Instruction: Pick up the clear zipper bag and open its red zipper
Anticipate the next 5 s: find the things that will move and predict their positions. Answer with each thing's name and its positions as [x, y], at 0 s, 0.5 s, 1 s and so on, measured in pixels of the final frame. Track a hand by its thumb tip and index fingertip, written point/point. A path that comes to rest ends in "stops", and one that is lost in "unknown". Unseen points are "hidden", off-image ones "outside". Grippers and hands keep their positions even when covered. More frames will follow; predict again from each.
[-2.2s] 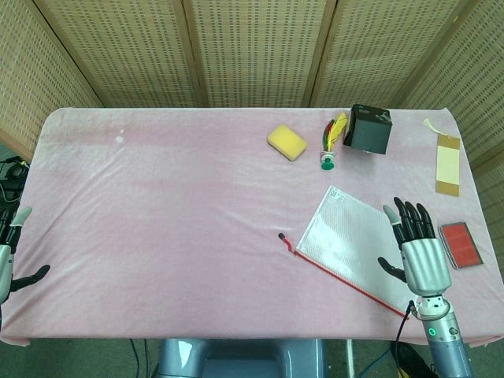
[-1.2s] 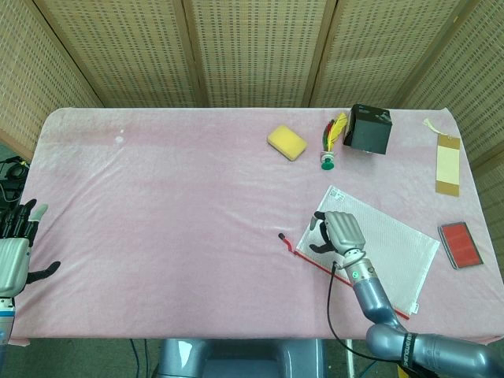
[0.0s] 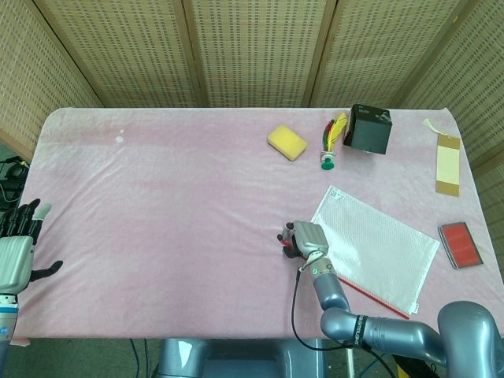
clear bag with red zipper: [369, 249] [369, 249] [369, 249] [369, 248] [369, 248] [371, 247] [371, 247] [357, 245] [332, 238] [296, 238] [286, 241]
left robot hand: [62, 262]/[50, 205] [61, 261]/[50, 204] [61, 261]/[50, 204] [61, 261]/[50, 204] [62, 262]/[50, 204] [62, 262]/[50, 205] [62, 263]/[51, 205] [62, 264]/[50, 206] [61, 264]/[48, 206] [62, 261]/[51, 203] [106, 244]/[102, 187]
right robot hand: [284, 247]/[283, 239] [287, 245]/[287, 239] [287, 244]/[288, 239] [287, 242]/[288, 237] [288, 242]/[289, 236] [293, 239]/[293, 233] [291, 240]/[292, 235] [280, 241]/[280, 237] [265, 234]/[263, 229] [243, 230]/[242, 224] [238, 232]/[236, 226]

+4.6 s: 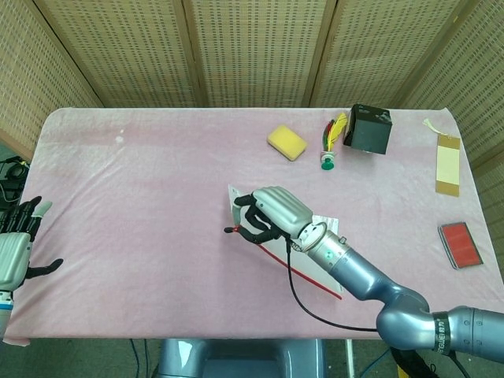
clear bag with red zipper: [288, 239] [285, 241] [285, 240] [284, 238] [286, 238] [289, 235] [284, 225] [265, 202] [256, 191] [247, 185] [235, 182]
left robot hand: [62, 260]/[51, 202] [118, 241]/[115, 183] [190, 240]/[199, 194] [230, 241]/[237, 201] [243, 233]/[242, 208] [242, 223]/[242, 209] [235, 209]/[234, 203] [229, 205]/[228, 200] [228, 203]/[229, 197] [224, 196]/[223, 191] [217, 184]/[216, 179]
right robot hand: [239, 229]/[237, 224] [238, 232]/[236, 227] [237, 224]/[235, 219] [238, 220]/[235, 215] [238, 220]/[236, 215] [244, 219]/[243, 214] [260, 220]/[257, 215] [269, 223]/[266, 217] [268, 222]/[266, 216] [273, 221]/[272, 215] [286, 224]/[285, 219]

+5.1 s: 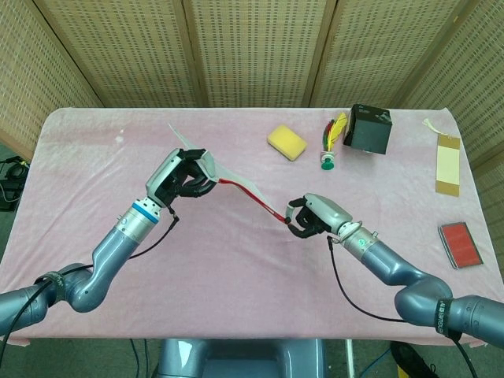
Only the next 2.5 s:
clear bag with red zipper: [232, 182] [234, 179] [237, 182] [237, 186] [220, 199] [201, 222]
left robot hand: [215, 182]/[214, 176] [206, 172]/[205, 167] [200, 165]/[199, 159] [200, 169]/[200, 147] [183, 183]/[181, 126] [154, 185]/[146, 113]
right robot hand: [289, 225]/[287, 220] [303, 232]/[302, 226] [310, 237]/[309, 231] [313, 241]/[309, 218] [328, 240]/[320, 187] [344, 231]/[337, 176]

